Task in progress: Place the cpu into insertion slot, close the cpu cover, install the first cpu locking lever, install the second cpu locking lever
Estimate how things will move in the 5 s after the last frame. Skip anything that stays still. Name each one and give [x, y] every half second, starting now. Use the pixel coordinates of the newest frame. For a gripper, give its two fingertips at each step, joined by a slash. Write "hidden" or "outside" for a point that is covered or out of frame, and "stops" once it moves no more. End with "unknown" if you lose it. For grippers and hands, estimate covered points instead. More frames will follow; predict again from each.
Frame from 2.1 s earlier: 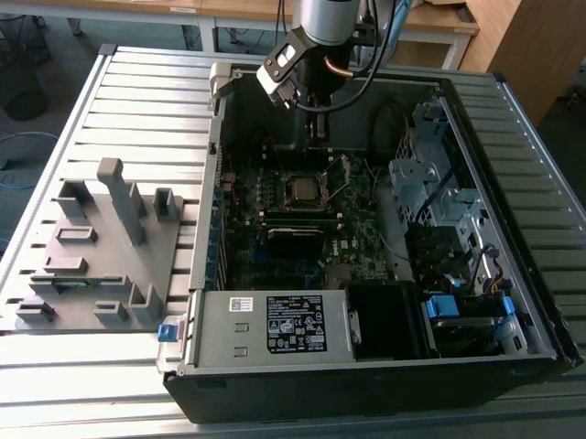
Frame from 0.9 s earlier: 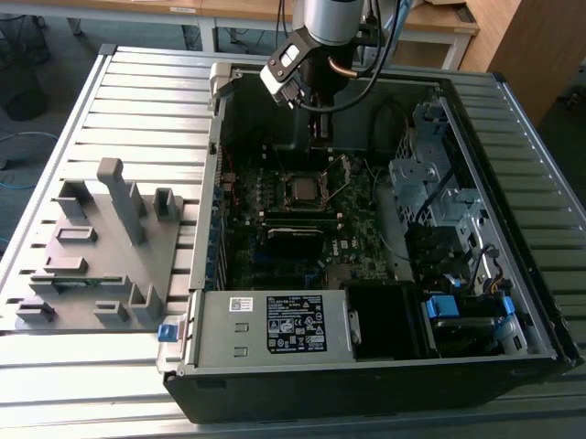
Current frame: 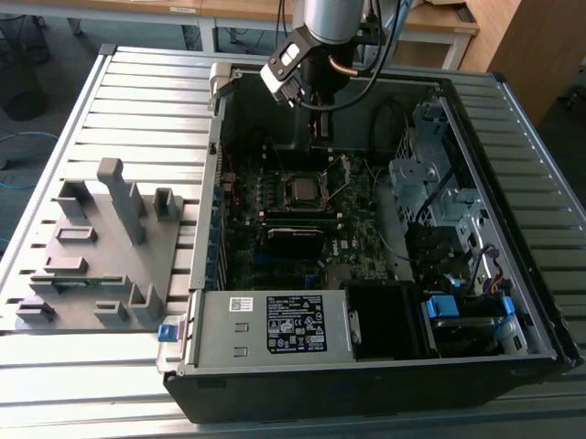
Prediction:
black robot gripper: [315, 145]/[326, 143] [315, 144]/[326, 142] [316, 143]/[327, 142] [317, 143]/[328, 141] [319, 143]/[330, 141] [320, 143]/[331, 141] [322, 143]/[333, 141] [323, 143]/[334, 141] [326, 143]/[337, 141] [330, 143]/[341, 142] [333, 144]/[344, 142]

